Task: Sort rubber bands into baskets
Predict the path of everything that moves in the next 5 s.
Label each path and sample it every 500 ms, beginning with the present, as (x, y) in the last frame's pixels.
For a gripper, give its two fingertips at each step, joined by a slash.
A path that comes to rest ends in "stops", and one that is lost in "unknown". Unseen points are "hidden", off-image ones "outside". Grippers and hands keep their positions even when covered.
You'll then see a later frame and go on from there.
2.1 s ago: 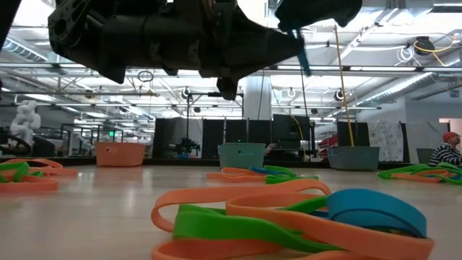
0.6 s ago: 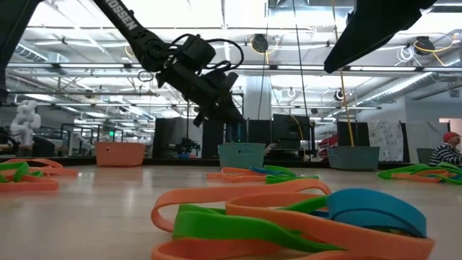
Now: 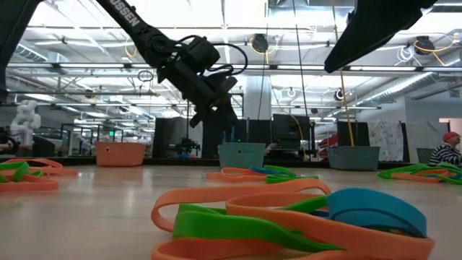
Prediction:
blue rubber band: (267, 172) (267, 172) (267, 172) (267, 172) (268, 172) (271, 172) (273, 173) (272, 168) (245, 133) (245, 129) (239, 133)
green rubber band: (279, 172) (279, 172) (279, 172) (279, 172) (279, 172) (278, 171) (276, 170) (276, 166) (256, 153) (273, 176) (273, 176)
robot's left gripper: (234, 131)/(240, 126) (235, 120)/(241, 117) (237, 118)/(241, 113) (256, 133)/(258, 133) (260, 152)/(260, 152) (258, 170)/(257, 172) (257, 170)/(256, 172) (258, 158)/(258, 158) (234, 122)/(234, 122) stops
robot's right gripper: (328, 67)/(327, 71) (325, 69)/(323, 73) (338, 74)/(332, 78) (321, 109)/(321, 106) (320, 107)/(319, 105) (317, 105)/(316, 103) (316, 105)/(315, 103) (317, 105)/(316, 103) (316, 104)/(314, 102) (314, 103)/(313, 101) (326, 108)/(322, 105)

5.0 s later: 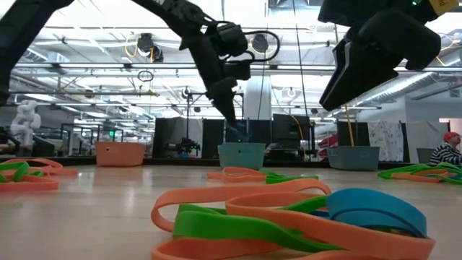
robot's left gripper: (234, 123)/(234, 123) (242, 125)/(242, 126) (238, 129)/(238, 129) (228, 123)/(231, 123) (177, 109)/(177, 105) (202, 42)/(198, 33) (200, 51)/(195, 44) stops
robot's right gripper: (326, 108)/(322, 105) (327, 109)/(323, 105) (327, 109)/(323, 105) (354, 122)/(351, 114) (410, 135)/(410, 127) (453, 128)/(432, 125) outside/(451, 153) outside/(454, 166) outside/(459, 176) outside outside

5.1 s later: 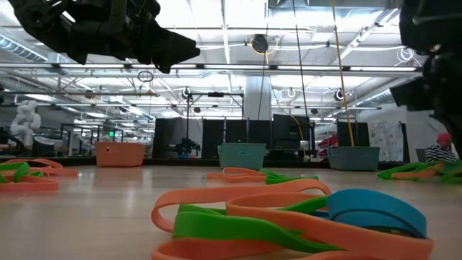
blue rubber band: (445, 168) (438, 152) (393, 139) (295, 45) (293, 27) (295, 23) (289, 20) (290, 11) (289, 17) (286, 29) (282, 33)
robot's left gripper: (200, 52)/(195, 44) (200, 53)/(195, 45) (199, 49)/(188, 41) (229, 35)/(215, 29) (269, 57)/(260, 51) (282, 43)/(273, 35) (286, 26)/(276, 16) (286, 37)/(277, 29) (279, 26)/(264, 15) (276, 32)/(259, 22) (275, 32)/(268, 28)
robot's right gripper: outside outside (394, 123)/(394, 123) (294, 27)/(294, 27) (292, 2)/(292, 2) outside (287, 0)/(287, 0) outside outside (295, 17)/(295, 17) (292, 16)/(292, 16)

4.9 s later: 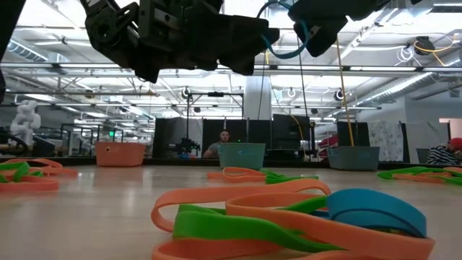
blue rubber band: (283, 30) (276, 46) (259, 80) (241, 123) (240, 137) hidden hidden hidden hidden hidden hidden
robot's left gripper: (276, 32)/(265, 25) (272, 35)/(272, 34) (259, 79)/(259, 79) (239, 113)/(239, 113) (246, 137)/(247, 136) (237, 138)/(243, 136) (210, 116)/(214, 111) (127, 99)/(119, 87) outside outside outside
robot's right gripper: (292, 16)/(292, 16) (289, 19)/(286, 25) (315, 46)/(304, 61) (317, 81)/(309, 86) (322, 87)/(313, 91) (323, 88)/(313, 91) (323, 88)/(313, 91) (318, 58)/(304, 68) stops

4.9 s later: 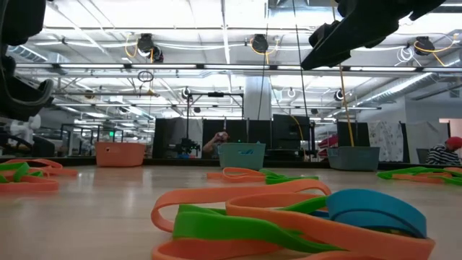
blue rubber band: hidden hidden hidden hidden (97, 110) (217, 98) (235, 127) (242, 137) (239, 139) (235, 141) hidden
robot's left gripper: outside outside outside outside (97, 108)/(97, 108) (217, 90)/(217, 90) (237, 113)/(237, 113) (246, 127)/(246, 127) (241, 132)/(246, 126) (238, 134)/(245, 127) (234, 130)/(242, 125)
robot's right gripper: (317, 56)/(303, 67) (317, 56)/(303, 67) (317, 56)/(303, 67) (316, 54)/(302, 65) (315, 54)/(302, 65) (302, 67)/(296, 72) (292, 85)/(295, 83) (292, 90)/(296, 87) stops

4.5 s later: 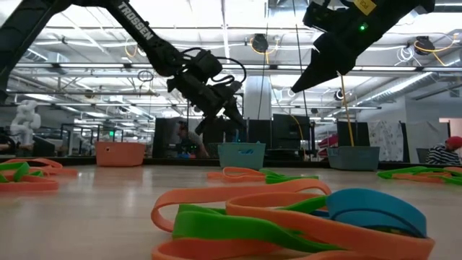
blue rubber band: (370, 214) (370, 214) (370, 214) (370, 214) (370, 214) (370, 214) (370, 214) (369, 215) (370, 212) (367, 170) (339, 50)
orange rubber band: (329, 226) (329, 226) (329, 226) (329, 226) (329, 226) (329, 226) (329, 226) (330, 227) (339, 227) (350, 213) (330, 167)
green rubber band: (283, 225) (283, 225) (283, 225) (283, 225) (283, 225) (283, 225) (283, 225) (283, 225) (286, 225) (292, 226) (297, 227)
robot's left gripper: (238, 134)/(245, 127) (234, 130)/(242, 125) (221, 108)/(222, 97) (241, 17)/outside (213, 37)/(195, 6) (217, 41)/(202, 17) (218, 45)/(202, 20) (218, 47)/(201, 24) (217, 47)/(201, 25) (217, 48)/(200, 25) (225, 37)/(210, 12)
robot's right gripper: (294, 91)/(297, 88) (294, 92)/(296, 90) (304, 91)/(299, 95) (360, 24)/(330, 47) outside (434, 90)/(327, 109) (425, 177)/(333, 173) (416, 196)/(338, 187) (390, 241)/(371, 236) (358, 154)/(357, 154) outside

